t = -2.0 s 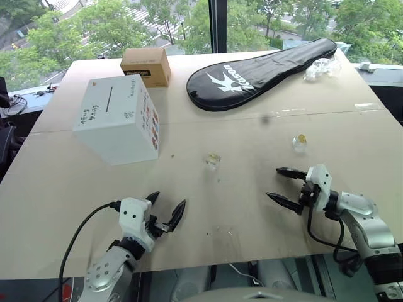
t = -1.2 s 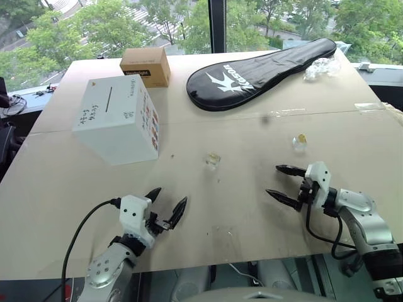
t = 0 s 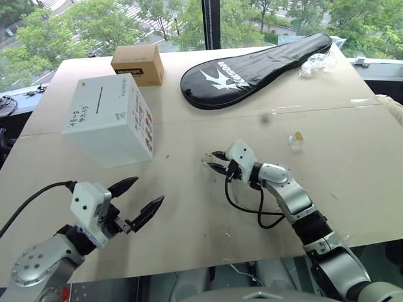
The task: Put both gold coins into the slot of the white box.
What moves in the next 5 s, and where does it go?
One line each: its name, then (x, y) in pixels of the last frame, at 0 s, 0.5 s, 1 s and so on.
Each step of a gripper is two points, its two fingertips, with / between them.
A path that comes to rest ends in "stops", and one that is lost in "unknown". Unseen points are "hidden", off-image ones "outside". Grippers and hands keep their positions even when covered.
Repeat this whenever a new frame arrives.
gold coin: (210, 155) (211, 155) (210, 155) (203, 151) (195, 145) (187, 137) (187, 135) (180, 117) hidden hidden (96, 106)
left gripper: (139, 177)/(164, 196) (138, 177)/(164, 195) (137, 177)/(164, 194) (149, 159)/(168, 170) (163, 140)/(174, 142) (186, 141)/(189, 140) (183, 135)/(184, 135) (174, 115)/(176, 115) (104, 91)/(106, 91) (89, 97)/(92, 97) (92, 104)/(102, 101)
right gripper: (212, 153)/(207, 164) (215, 146)/(204, 167) (210, 153)/(208, 157) (205, 148)/(202, 152) (199, 142)/(195, 145) (190, 134)/(186, 137) (191, 131)/(186, 134) (200, 124)/(193, 131) (214, 84)/(203, 111) (217, 77)/(205, 107) (216, 76)/(204, 106)

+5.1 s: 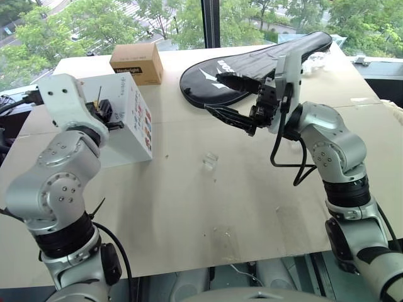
gold coin: hidden hidden (297, 134) (298, 134) (268, 100) (219, 87) (213, 92) (212, 94) (191, 84) (159, 69) hidden
left gripper: (93, 105)/(105, 101) (131, 71)/(155, 77) (201, 154)/(215, 167) (200, 149)/(215, 162) (201, 116)/(213, 118) (188, 86)/(192, 96) (200, 93)/(202, 97) (205, 96)/(207, 96) (185, 85)/(187, 85) (127, 73)/(130, 73) (88, 88)/(91, 88)
right gripper: (216, 76)/(204, 106) (273, 94)/(261, 115) (305, 135)/(293, 137) (299, 131)/(297, 134) (269, 97)/(265, 99) (219, 81)/(215, 82) (213, 87)/(209, 89) (211, 89)/(207, 91) (221, 87)/(215, 92) (230, 87)/(222, 103) (221, 87)/(212, 117)

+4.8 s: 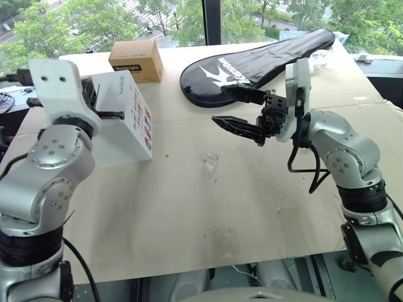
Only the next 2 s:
left gripper: (86, 81)/(89, 81) (91, 99)/(94, 99) (93, 100)/(96, 100) (94, 100)/(97, 100) (92, 101)/(101, 99)

